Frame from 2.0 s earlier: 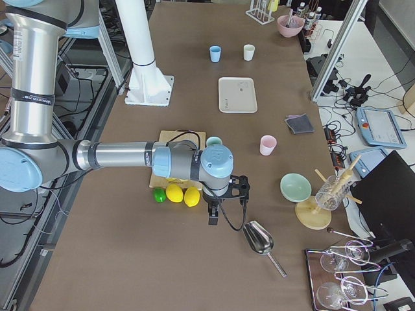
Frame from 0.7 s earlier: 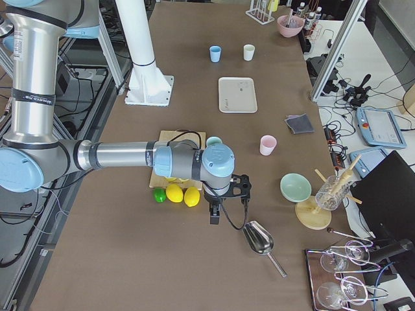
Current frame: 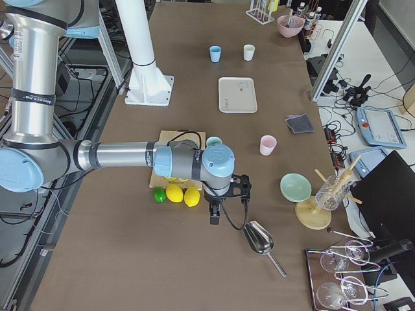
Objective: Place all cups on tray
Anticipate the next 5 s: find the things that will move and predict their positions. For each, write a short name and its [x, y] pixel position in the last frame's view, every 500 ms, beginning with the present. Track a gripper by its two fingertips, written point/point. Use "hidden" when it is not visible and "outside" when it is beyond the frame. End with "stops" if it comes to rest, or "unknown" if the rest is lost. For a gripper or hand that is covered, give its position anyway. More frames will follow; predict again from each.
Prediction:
robot's right gripper: [214, 195]/[214, 219] [215, 195]/[214, 219] [215, 195]/[215, 218] [215, 195]/[215, 218] [215, 194]/[215, 218] [215, 194]/[215, 218] [220, 187]/[222, 210] [230, 175]/[234, 197] [237, 162]/[242, 182] [237, 146]/[242, 164] [229, 135]/[232, 151]

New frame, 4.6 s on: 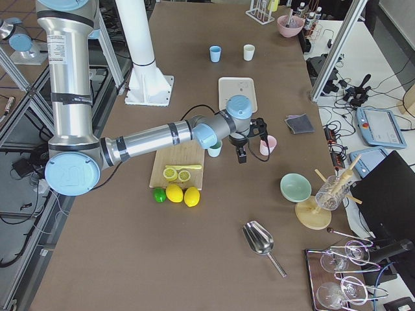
green cup: [214, 146] [214, 146] [214, 146] [214, 146] [214, 146] [214, 146] [218, 138] [224, 124] [229, 114] hidden hidden
robot's left gripper: outside outside outside/[243, 2] [241, 9]/[241, 12] [239, 14]/[238, 17] [238, 18]/[236, 21] [238, 18]/[236, 21] [237, 20]/[236, 23] [230, 30]/[228, 34] [222, 41]/[220, 45] [220, 47]/[218, 51]
robot's right gripper: [236, 144]/[241, 161] [227, 135]/[230, 152] [218, 139]/[219, 155] [217, 141]/[217, 157] [214, 142]/[214, 157] [214, 146]/[214, 156] [217, 146]/[217, 146] [225, 130]/[225, 130] [231, 114]/[231, 115] [235, 100]/[235, 101] [235, 97]/[235, 97]

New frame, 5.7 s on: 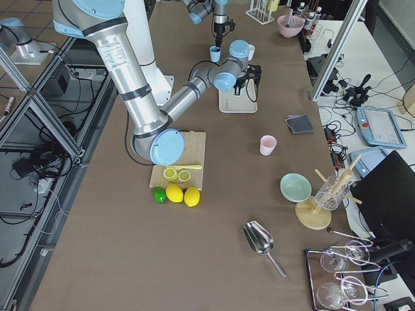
blue cup: [215, 54] [219, 52] [223, 51] [228, 52] [231, 56] [231, 63] [231, 70] [230, 77] stops
robot's left gripper: [218, 51]/[218, 52] [218, 48]/[218, 48] [225, 49]/[224, 49] [229, 50]/[229, 50] [232, 55]/[232, 56] [228, 67]/[228, 67] [229, 73]/[229, 74] [230, 74]/[230, 75] [229, 69]/[230, 74] [234, 56]/[234, 62] [242, 35]/[241, 41]
robot's right gripper: [238, 93]/[237, 93] [238, 93]/[238, 94] [235, 98]/[235, 98] [230, 100]/[230, 101] [232, 99]/[232, 104] [240, 86]/[239, 99] [251, 90]/[250, 104] [263, 112]/[264, 127] [272, 129]/[273, 145] [271, 138]/[273, 154] [266, 141]/[269, 156]

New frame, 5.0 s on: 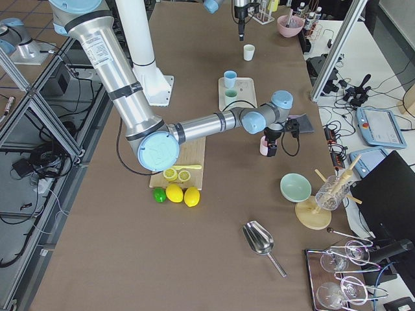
pink cup: [268, 145] [266, 142] [265, 138] [264, 133] [264, 115] [265, 97] [259, 89] [249, 89] [248, 91] [248, 93] [248, 94]
robot's left gripper: [242, 35]/[241, 41] [249, 22]/[246, 28] [250, 16]/[246, 23] [251, 18]/[248, 25] [253, 24]/[251, 31] [249, 38]/[247, 45] [250, 43]/[248, 49] [250, 47]/[249, 50] [252, 47]/[252, 47] [256, 47]/[256, 47] [252, 54]/[252, 54]
robot's right gripper: [266, 141]/[269, 156] [265, 147]/[267, 160] [265, 147]/[266, 153] [265, 138]/[265, 138] [263, 116]/[263, 117] [264, 100]/[264, 100] [263, 90]/[263, 90] [250, 91]/[250, 91] [246, 93]/[246, 93] [248, 95]/[248, 96] [249, 97]/[249, 98]

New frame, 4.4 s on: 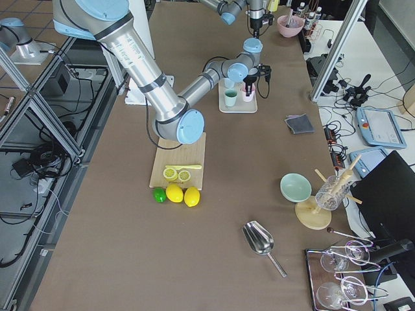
robot's left gripper: [256, 47]/[256, 47] [253, 52]/[253, 53] [249, 60]/[249, 60] [245, 67]/[245, 68] [244, 75]/[244, 75] [247, 70]/[247, 75] [253, 56]/[251, 64] [259, 39]/[258, 46] [260, 23]/[258, 30] [256, 2]/[253, 9] outside
robot's right gripper: [247, 95]/[247, 95] [250, 97]/[250, 97] [249, 94]/[249, 99] [256, 81]/[256, 94] [262, 84]/[263, 98] [272, 90]/[273, 105] [274, 105]/[276, 120] [275, 125]/[280, 141] [261, 148]/[266, 166] [239, 161]/[243, 180] [222, 183]/[225, 204]

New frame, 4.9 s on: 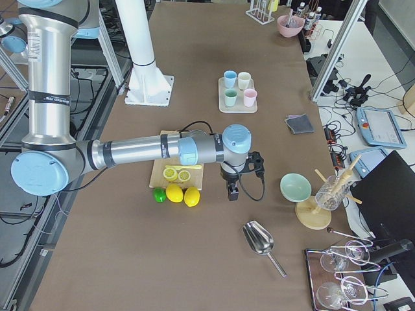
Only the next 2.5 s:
robot's left gripper: outside/[248, 1] outside outside outside stops
robot's right gripper: [226, 177]/[230, 198] [231, 191]/[233, 213] [241, 194]/[244, 216] stops

